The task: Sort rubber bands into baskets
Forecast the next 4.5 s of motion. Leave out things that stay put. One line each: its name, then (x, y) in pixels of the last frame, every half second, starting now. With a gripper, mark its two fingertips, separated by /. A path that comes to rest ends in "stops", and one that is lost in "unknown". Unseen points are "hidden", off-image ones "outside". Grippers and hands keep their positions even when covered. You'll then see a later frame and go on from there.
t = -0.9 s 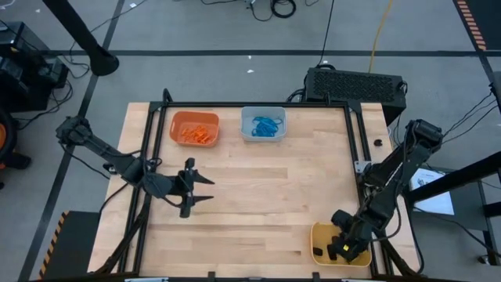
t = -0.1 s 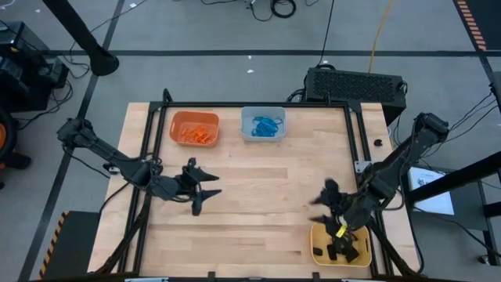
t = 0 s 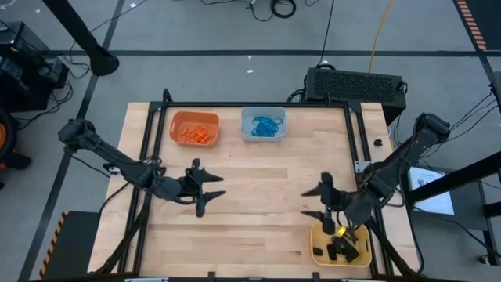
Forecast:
robot's left gripper: (224, 179)/(226, 191) (216, 169)/(218, 180) (202, 152)/(205, 163) (199, 152)/(202, 162) (197, 146)/(201, 155) stops
robot's right gripper: (303, 212)/(303, 197) (300, 190)/(300, 173) (310, 172)/(312, 162) (315, 171)/(315, 171) (316, 181)/(316, 181) stops

